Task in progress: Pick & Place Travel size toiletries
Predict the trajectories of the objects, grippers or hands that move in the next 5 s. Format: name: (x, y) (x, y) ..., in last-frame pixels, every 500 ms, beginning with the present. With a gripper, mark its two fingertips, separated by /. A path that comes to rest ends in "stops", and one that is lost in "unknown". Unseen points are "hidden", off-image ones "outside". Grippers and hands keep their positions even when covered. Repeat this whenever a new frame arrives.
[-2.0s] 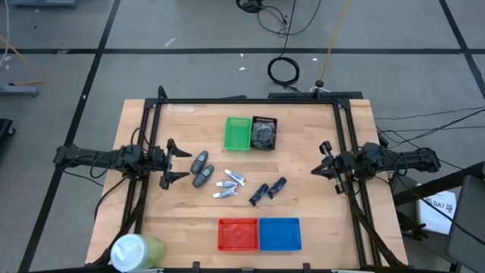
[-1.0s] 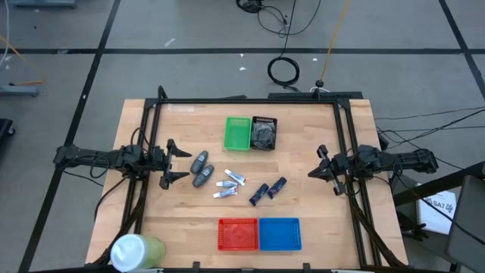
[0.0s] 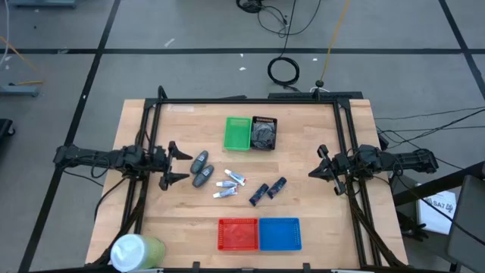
robot's left gripper: (194, 159)/(191, 175) (193, 152)/(192, 165) (194, 151)/(197, 162) (197, 153)/(208, 164) (188, 160)/(201, 168) (190, 159)/(201, 169) (194, 158)/(205, 168) (195, 160)/(204, 169) (196, 161)/(202, 167) (197, 159)/(203, 165) (205, 157)/(211, 164)

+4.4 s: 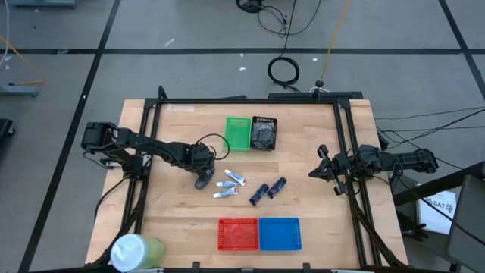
gray oval bottle: hidden hidden hidden hidden hidden (236, 121) (241, 129) (239, 133) stops
robot's left gripper: (196, 159)/(202, 165) (203, 158)/(208, 164) (213, 151)/(218, 159) (222, 138)/(227, 145) (232, 124)/(238, 131) (234, 118)/(240, 124) (238, 127)/(244, 132) (234, 130)/(241, 135) (235, 128)/(243, 136) (228, 127)/(234, 136) (207, 153)/(215, 163)

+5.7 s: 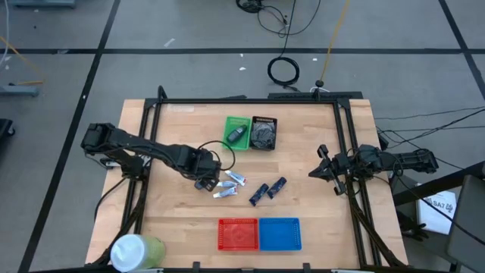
gray oval bottle: (205, 177) (205, 177) (205, 178) (206, 178) (206, 179) hidden (216, 158) (234, 133) hidden hidden (242, 136)
robot's left gripper: (197, 171)/(205, 178) (198, 172)/(207, 180) (199, 175)/(207, 183) (198, 178)/(208, 186) (201, 178)/(209, 185) (203, 175)/(209, 182) (213, 155)/(219, 163) (234, 130)/(240, 138) (240, 130)/(245, 136) stops

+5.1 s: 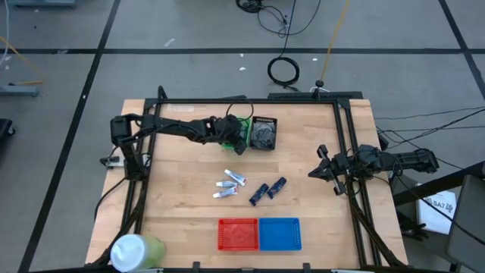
robot's left gripper: (238, 132)/(244, 139) (243, 144)/(246, 151) (238, 165)/(239, 174) (234, 170)/(234, 180) (238, 167)/(239, 174) (236, 168)/(237, 175) (234, 169)/(235, 181) (235, 170)/(236, 180) (236, 173)/(236, 180) stops

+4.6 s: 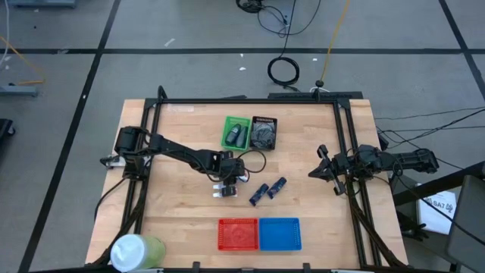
small toothpaste tube: (236, 177) (236, 176) (238, 176) (241, 177) (242, 189) (242, 209) (239, 223) (242, 224) (242, 225) (242, 226) (242, 229)
robot's left gripper: (236, 175)/(236, 178) (235, 174)/(235, 177) (235, 174)/(235, 177) (239, 176)/(239, 179) (243, 189)/(243, 192) (243, 209)/(242, 212) (240, 222)/(240, 226) (243, 225)/(243, 228) (242, 228)/(242, 232) (242, 230)/(242, 233) (242, 225)/(243, 235)

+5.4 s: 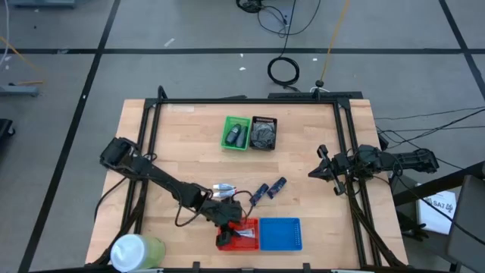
small toothpaste tube: (225, 193) (225, 193) hidden hidden hidden hidden hidden hidden (230, 196) (236, 211) (240, 222)
robot's left gripper: (242, 226)/(241, 236) (229, 197)/(229, 206) (229, 190)/(230, 198) (227, 191)/(228, 198) (227, 191)/(228, 197) (226, 192)/(227, 198) (226, 192)/(226, 198) (226, 195)/(226, 197) (231, 196)/(231, 196) (240, 215)/(240, 215) (241, 225)/(241, 225)

